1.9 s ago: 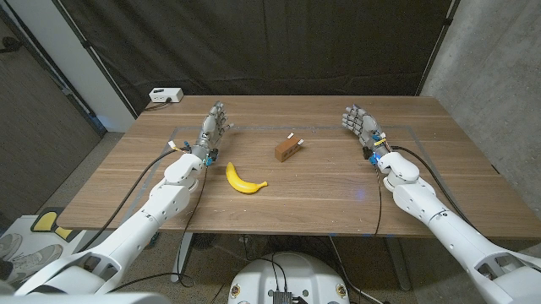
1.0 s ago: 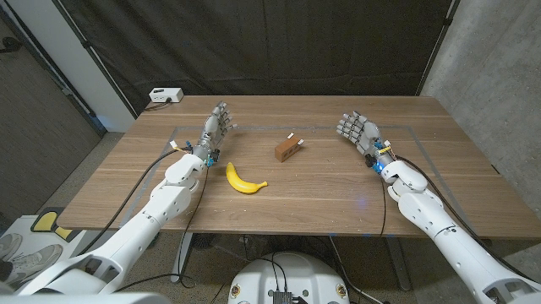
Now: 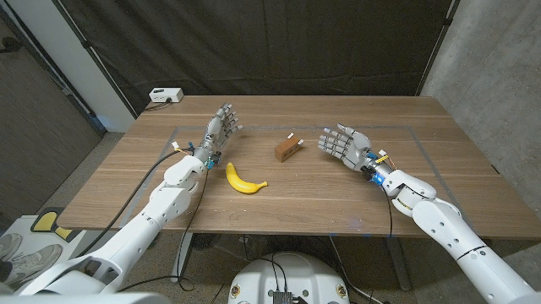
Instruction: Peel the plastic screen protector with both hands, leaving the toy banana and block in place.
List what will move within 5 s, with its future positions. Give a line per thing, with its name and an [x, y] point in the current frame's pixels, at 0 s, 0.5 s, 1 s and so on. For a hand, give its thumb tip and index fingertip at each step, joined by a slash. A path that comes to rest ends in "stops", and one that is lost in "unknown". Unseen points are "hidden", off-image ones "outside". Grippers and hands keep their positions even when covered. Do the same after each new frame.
left robot hand: [242, 127]/[232, 105] [243, 126]/[232, 104] [243, 124]/[232, 103] [246, 123]/[235, 102] [247, 123]/[236, 101] [247, 122]/[237, 101] [248, 121]/[237, 101] [247, 120]/[236, 100] [247, 118]/[236, 98] [249, 117]/[238, 96] [253, 115]/[244, 94]
right robot hand: [337, 124]/[324, 129] [326, 133]/[312, 139] [317, 139]/[301, 149] [310, 149]/[296, 159] [304, 153]/[290, 163] [299, 151]/[283, 165] [293, 146]/[277, 159] [286, 144]/[271, 158] [280, 149]/[268, 159] [276, 150]/[270, 155] [278, 145]/[276, 146]

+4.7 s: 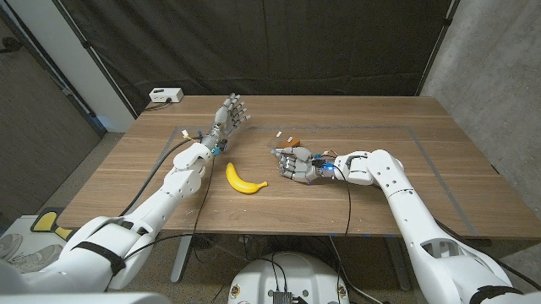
clear plastic screen protector with white tabs: [278, 148] [283, 135] [288, 122] [292, 109] [292, 110] [292, 112] [287, 113] [281, 114] stops
left robot hand: [250, 117]/[239, 95] [255, 113]/[248, 93] [259, 110]/[256, 90] [264, 107]/[265, 88] [266, 100]/[269, 84] [268, 93]/[273, 81] [277, 91]/[281, 81] [286, 91]/[290, 83] [288, 92]/[292, 85] [287, 91]/[290, 86] [286, 91]/[288, 88]
right robot hand: [274, 150]/[272, 153] [281, 141]/[279, 142] [287, 132]/[286, 131] [294, 123]/[293, 120] [295, 125]/[294, 121] [295, 127]/[294, 123] [292, 128]/[291, 124] stops

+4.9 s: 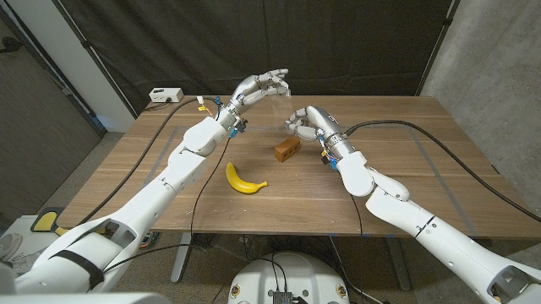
clear plastic screen protector with white tabs: [282, 111] [282, 111] [281, 111] [280, 111] [282, 111] [289, 109] [296, 106] [301, 104] stops
left robot hand: [286, 91]/[288, 88] [285, 90]/[288, 87] [285, 89]/[288, 87] [282, 89]/[287, 89] [286, 90]/[290, 89] [292, 100]/[297, 93] [298, 110]/[304, 97] [304, 110]/[309, 96] [309, 108]/[311, 96] [307, 113]/[315, 97] [305, 119]/[320, 98]
right robot hand: [289, 127]/[288, 121] [289, 126]/[288, 121] [289, 126]/[288, 121] [290, 124]/[288, 118] [289, 126]/[288, 121] [293, 122]/[292, 118] [298, 119]/[295, 116] [304, 117]/[300, 114] stops

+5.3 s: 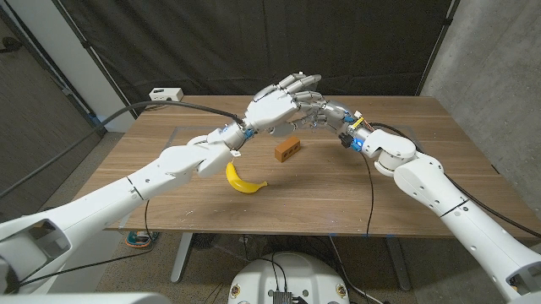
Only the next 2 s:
clear plastic screen protector with white tabs: [300, 100] [300, 98] [301, 94] [302, 92] [303, 89]
left robot hand: [304, 122]/[320, 100] [303, 122]/[317, 103] [303, 124]/[313, 103] [301, 125]/[309, 104] [299, 139]/[307, 111]
right robot hand: [306, 116]/[302, 111] [304, 114]/[300, 109] [304, 110]/[301, 105] [304, 108]/[301, 103] [305, 105]/[302, 99]

